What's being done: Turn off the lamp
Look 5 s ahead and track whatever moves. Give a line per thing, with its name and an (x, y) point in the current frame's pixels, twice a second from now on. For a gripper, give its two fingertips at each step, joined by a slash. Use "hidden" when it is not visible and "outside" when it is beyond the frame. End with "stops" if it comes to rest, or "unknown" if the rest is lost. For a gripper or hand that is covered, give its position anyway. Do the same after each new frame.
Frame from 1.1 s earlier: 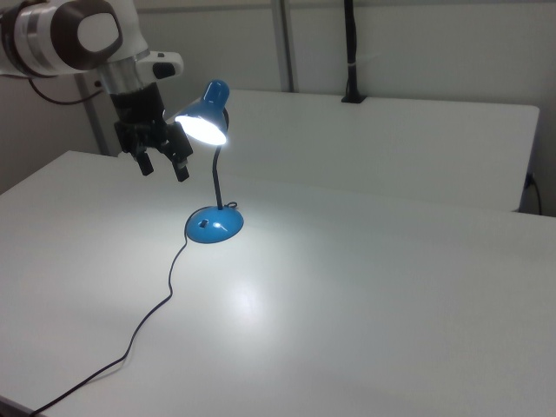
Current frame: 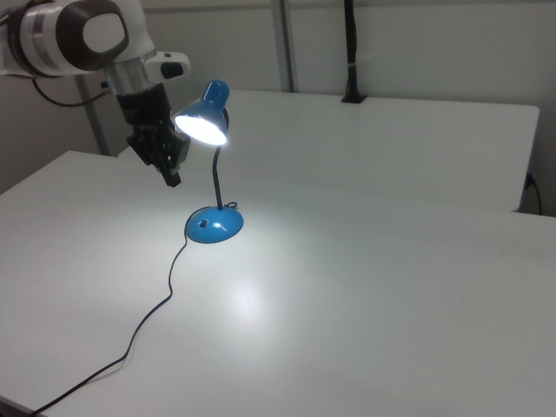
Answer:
gripper: (177, 185)/(172, 184) (174, 185)/(174, 185) (173, 188)/(172, 187) (182, 208)/(181, 208) (188, 225)/(187, 225) (193, 228)/(192, 227) (198, 224)/(198, 224) (202, 224)/(202, 224) (201, 227)/(201, 227) (196, 244)/(195, 244) (176, 235)/(174, 235)

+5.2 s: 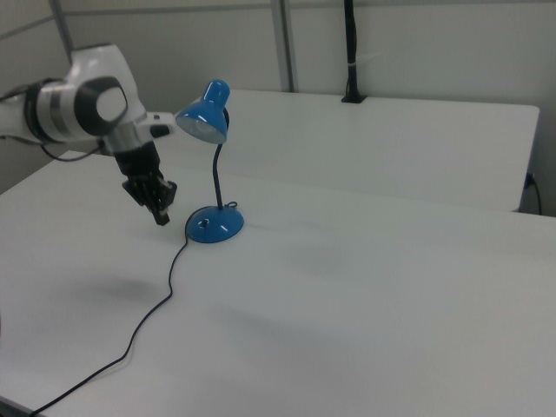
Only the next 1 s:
gripper: (166, 225)/(163, 224) (168, 191)/(150, 188) (172, 178)/(140, 174)

